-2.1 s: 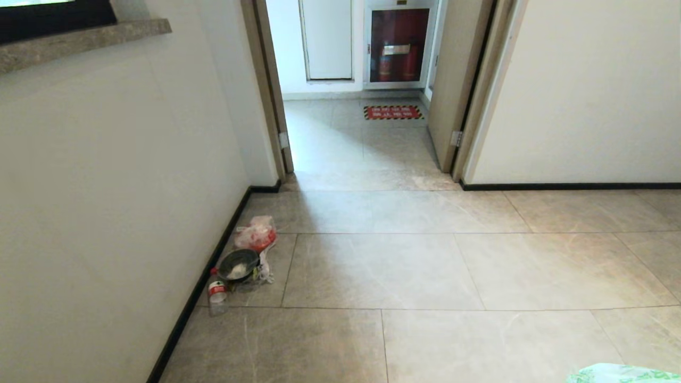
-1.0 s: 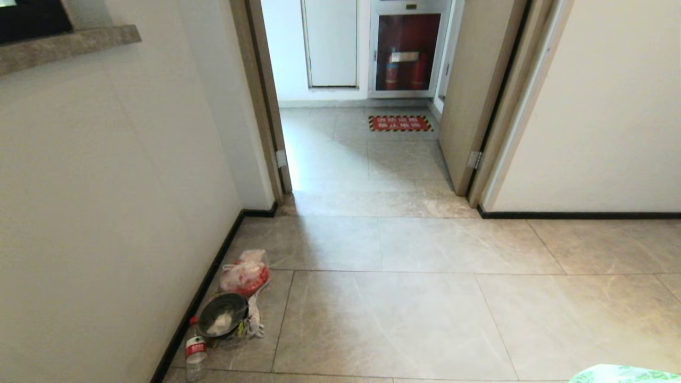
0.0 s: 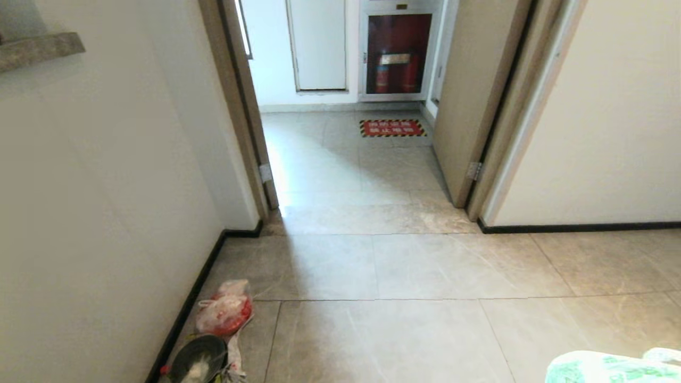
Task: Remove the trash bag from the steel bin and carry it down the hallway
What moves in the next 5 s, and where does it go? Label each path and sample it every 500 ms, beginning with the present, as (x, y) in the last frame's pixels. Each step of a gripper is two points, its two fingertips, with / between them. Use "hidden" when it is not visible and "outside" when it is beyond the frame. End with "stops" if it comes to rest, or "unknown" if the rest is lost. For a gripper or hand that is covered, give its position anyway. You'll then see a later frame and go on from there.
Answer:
white plastic trash bag with green print: (615, 372) (633, 377) (628, 377) (625, 376) (624, 376) (624, 376) (623, 376) (619, 375) (626, 378) (629, 377) (619, 374)

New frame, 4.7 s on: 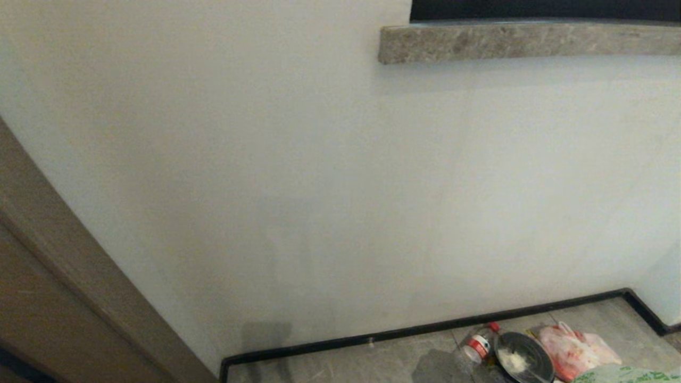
white plastic trash bag with green print: (628, 377) (617, 373) (622, 375) (618, 371) (617, 369) (623, 367) (605, 343) (565, 314) (535, 318) (508, 327) (459, 341)
robot's right gripper: outside outside outside outside outside outside outside (581, 267)/(583, 266) (527, 289)/(528, 289) (502, 304)/(504, 303) (467, 315)/(479, 307)

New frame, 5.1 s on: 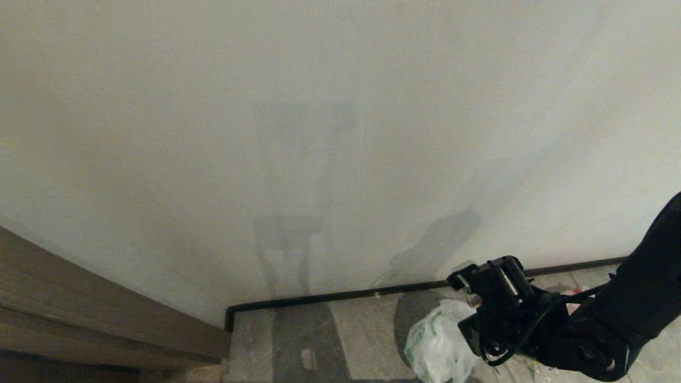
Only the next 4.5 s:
white plastic trash bag with green print: (446, 345) (455, 355) (455, 357) (455, 359) (455, 360) (455, 361) (454, 365) (454, 370) (451, 374) (444, 378)
robot's right gripper: (462, 320)/(481, 308) (464, 300)/(495, 289) (563, 279)/(565, 279) outside outside stops

